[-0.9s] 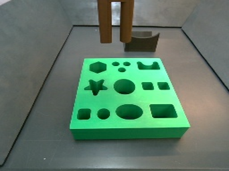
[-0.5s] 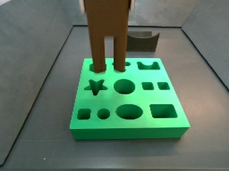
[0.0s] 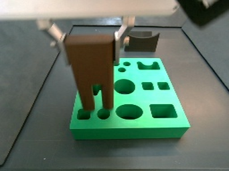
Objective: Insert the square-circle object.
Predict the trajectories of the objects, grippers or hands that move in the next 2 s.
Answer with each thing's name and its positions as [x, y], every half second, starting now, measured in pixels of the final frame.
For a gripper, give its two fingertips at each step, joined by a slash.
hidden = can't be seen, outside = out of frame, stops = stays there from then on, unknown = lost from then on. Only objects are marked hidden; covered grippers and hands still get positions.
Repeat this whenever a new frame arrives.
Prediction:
brown square-circle peg: [93, 69] [87, 81] [87, 79] stops
robot gripper: [69, 65]/[117, 64] [60, 80]/[112, 76] [61, 77]/[111, 74] [61, 75]/[110, 75] [62, 76]/[108, 77]

